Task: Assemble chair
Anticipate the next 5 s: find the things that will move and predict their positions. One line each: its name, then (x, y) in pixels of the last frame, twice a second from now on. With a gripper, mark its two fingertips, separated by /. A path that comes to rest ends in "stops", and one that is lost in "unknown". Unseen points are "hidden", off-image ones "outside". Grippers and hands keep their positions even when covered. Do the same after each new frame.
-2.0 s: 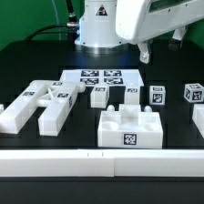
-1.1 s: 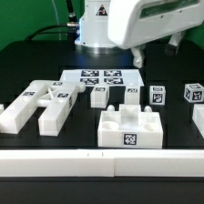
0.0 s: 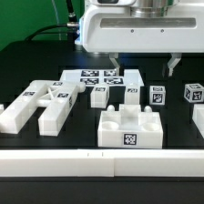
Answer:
white chair seat: (130, 128) (130, 128) (130, 128) (130, 128) (130, 129) (128, 129) (138, 132) (160, 138) (168, 139) stops
gripper: (125, 76)/(163, 76) (120, 93)/(160, 93) (130, 116)/(170, 115) (134, 128)/(172, 126) (147, 128)/(159, 127) (152, 127)/(154, 127) (163, 130)/(165, 130) (188, 137)/(190, 137) (188, 139)/(195, 138) (158, 132)/(198, 131) (152, 107)/(194, 105)

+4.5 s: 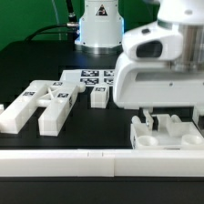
white threaded chair leg: (132, 96) (132, 96) (132, 96) (132, 96) (132, 96) (132, 96) (132, 96) (132, 96) hidden hidden (136, 94)
gripper: (158, 132)/(198, 131) (152, 107)/(194, 105) (134, 97)/(173, 96) (117, 92)/(154, 91) (113, 89)/(149, 89) (113, 86)/(147, 86) (113, 92)/(146, 92) (115, 99)/(147, 99) (123, 101)/(138, 101) (124, 98)/(140, 98) (130, 77)/(147, 77)

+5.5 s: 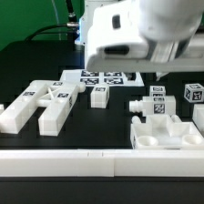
gripper: (135, 80)/(150, 79) (131, 83)/(156, 82) (139, 91)/(173, 82) (150, 99)/(177, 84) (154, 104)/(178, 86) (174, 108)/(182, 84) (178, 110)/(179, 86) (179, 111)/(177, 85) (180, 109)/(176, 84) (186, 106)/(180, 81) (175, 108)/(169, 82)

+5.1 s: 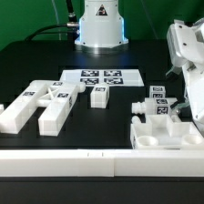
white chair seat: (168, 139) (168, 139) (168, 139) (168, 139) (168, 139) (168, 139) (168, 139) (169, 138) (168, 136) (159, 140) (159, 140)
white threaded chair leg: (157, 107) (157, 107) (157, 107) (157, 108) (157, 108) (157, 108) (157, 108) (157, 108) (157, 108) (156, 108) (149, 91)
gripper: (175, 109)/(170, 82) (173, 101)/(170, 78) (172, 100)/(169, 78) (172, 98)/(169, 75) (174, 94)/(174, 76) (173, 96)/(173, 77) (175, 102)/(173, 81) (175, 106)/(173, 85) (174, 113)/(172, 91) (173, 108)/(172, 98) (168, 95)/(168, 85)

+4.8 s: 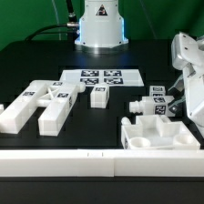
white threaded chair leg: (154, 106) (143, 69) (136, 60) (130, 46) (133, 43) (138, 43) (143, 44) (142, 53) (140, 59) (137, 65) (133, 71)
gripper: (172, 107)/(172, 97) (160, 63)/(161, 54) (157, 64)/(159, 56) (145, 45)/(152, 39) (145, 44)/(153, 39) (148, 45)/(158, 40) (147, 42)/(161, 38) (145, 47)/(159, 43) (142, 51)/(156, 47) (138, 53)/(151, 49) (135, 57)/(148, 54)

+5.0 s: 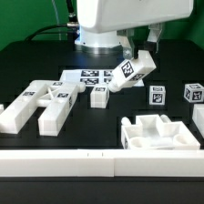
white threaded chair leg: (133, 71) (137, 77) (150, 77) (146, 81) (159, 84) (174, 91) (182, 96) (175, 97) (171, 97) (175, 99) (178, 100)
gripper: (135, 57)/(148, 54) (141, 68)/(155, 64) (145, 66)/(161, 61) (136, 66)/(156, 62) (155, 69)/(176, 63) (157, 75)/(178, 70) (176, 81)/(199, 75) (164, 78)/(188, 73) (160, 76)/(184, 72) (171, 79)/(195, 73) (165, 80)/(188, 75)

